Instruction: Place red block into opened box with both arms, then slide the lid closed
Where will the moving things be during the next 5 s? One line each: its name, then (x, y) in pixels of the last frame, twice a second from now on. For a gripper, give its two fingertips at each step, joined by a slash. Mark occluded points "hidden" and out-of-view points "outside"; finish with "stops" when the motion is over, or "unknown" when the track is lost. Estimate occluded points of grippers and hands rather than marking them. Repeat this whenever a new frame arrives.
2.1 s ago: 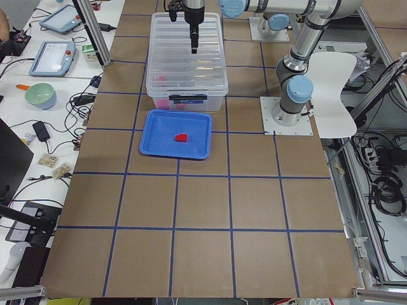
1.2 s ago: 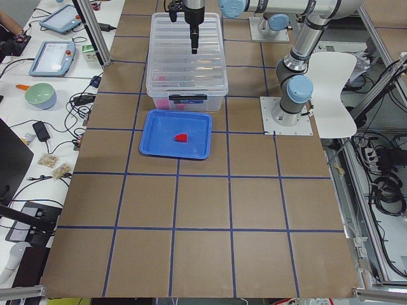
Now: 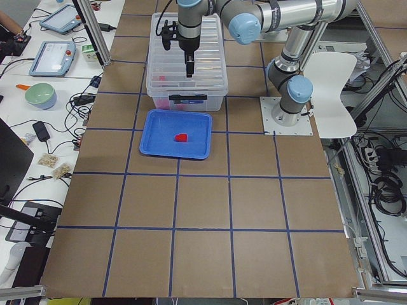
red block: (181, 138) (181, 138) (181, 138) (181, 138) (181, 138) (181, 138) (181, 138) (181, 137) (176, 129) (171, 122) (170, 104)
clear plastic lid: (187, 52) (187, 52) (187, 52) (187, 51) (187, 49) (187, 46) (187, 41) (186, 37) (187, 33) (187, 29) (187, 28)
robot's left gripper: (189, 76)/(188, 60) (183, 110)/(185, 92) (184, 133)/(185, 116) (187, 142)/(187, 126) (184, 140)/(183, 124) (183, 143)/(183, 127) (183, 143)/(183, 128) (183, 143)/(183, 128) (182, 139)/(182, 133) (173, 132)/(173, 126) (171, 101)/(171, 94)
robot's right gripper: (182, 12)/(184, 4) (182, 15)/(184, 7) (182, 17)/(184, 9) (182, 18)/(184, 10) (182, 17)/(183, 8) (181, 13)/(182, 5) (181, 9)/(182, 2) (181, 6)/outside (182, 2)/outside outside outside

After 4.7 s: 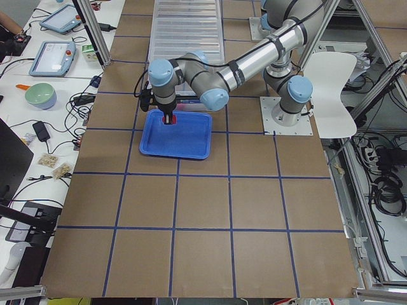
red block: (169, 119) (171, 96) (174, 76) (180, 81) (185, 84) (189, 87) (192, 90) stops
robot's left gripper: (171, 124)/(171, 117) (172, 91)/(171, 85) (175, 80)/(175, 74) (184, 86)/(184, 81) (189, 89)/(189, 83) (191, 91)/(191, 86) (194, 94)/(194, 89) (189, 94)/(188, 83) (181, 74)/(181, 61) (187, 56)/(187, 43) (188, 55)/(188, 43)

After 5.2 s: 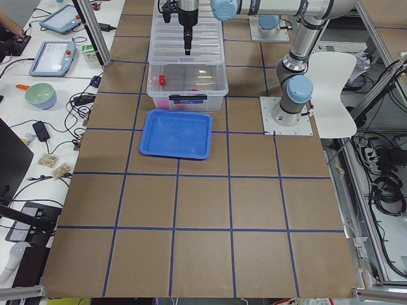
clear plastic lid: (187, 28) (187, 36) (187, 43) (187, 48) stops
robot's right gripper: (191, 0)/outside (189, 6)/outside (189, 12)/(191, 5) (189, 14)/(191, 7) (189, 15)/(191, 7) (188, 14)/(190, 6) (186, 1)/outside outside stops

